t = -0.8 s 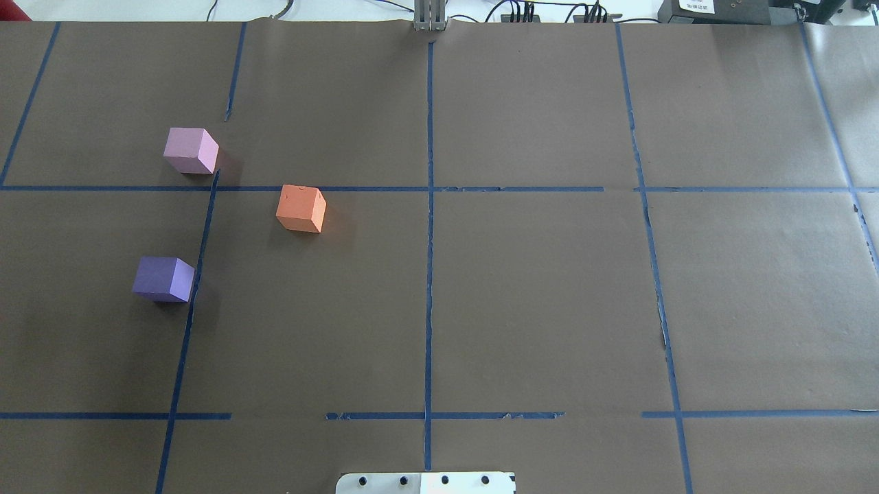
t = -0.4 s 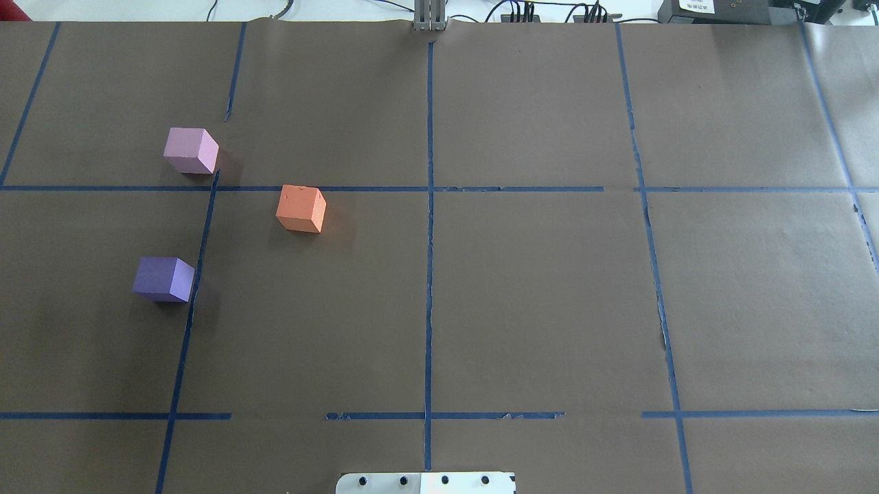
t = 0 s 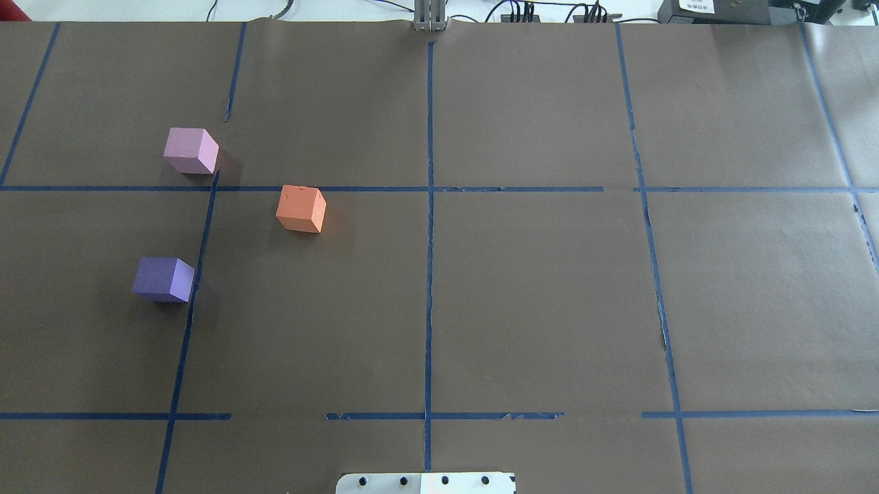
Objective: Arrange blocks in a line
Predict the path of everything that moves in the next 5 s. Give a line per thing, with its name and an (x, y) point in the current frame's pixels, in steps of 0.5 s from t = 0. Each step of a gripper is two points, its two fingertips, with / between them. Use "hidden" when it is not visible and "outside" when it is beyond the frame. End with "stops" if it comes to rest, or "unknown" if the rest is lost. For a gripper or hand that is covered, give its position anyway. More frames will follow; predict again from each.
orange cube: (301, 209) (301, 209) (301, 209) (301, 209) (301, 209) (301, 209) (299, 209) (289, 201) (255, 188) (196, 180) (177, 182)
robot's left gripper: outside (43, 73)/(88, 94) (151, 99)/(200, 108) (232, 179)/(279, 190) (257, 197)/(304, 209) (266, 195)/(314, 203) (266, 203)/(313, 210) (272, 208)/(313, 214) (234, 179)/(265, 186) (167, 174)/(200, 179) (160, 186)/(191, 189)

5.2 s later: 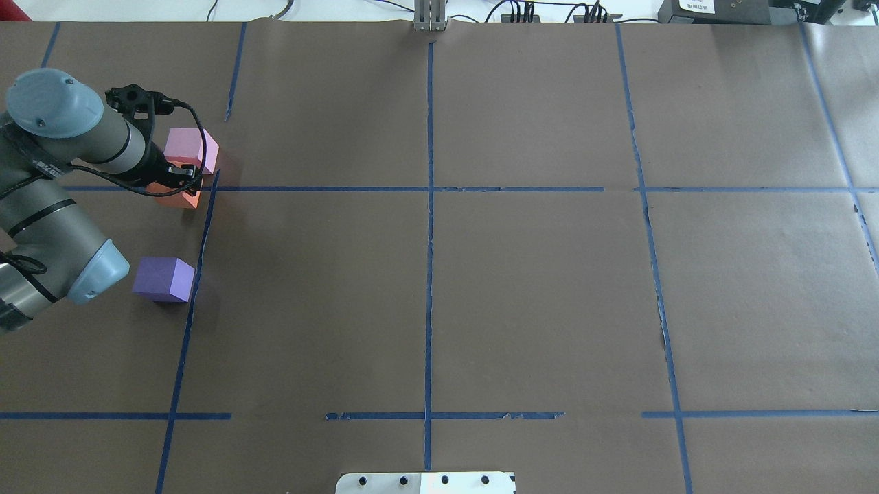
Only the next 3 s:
robot's left gripper: (159, 187)/(191, 190) (158, 190)/(190, 193) (147, 187)/(197, 192) (145, 182)/(197, 188) (51, 119)/(110, 136) outside outside

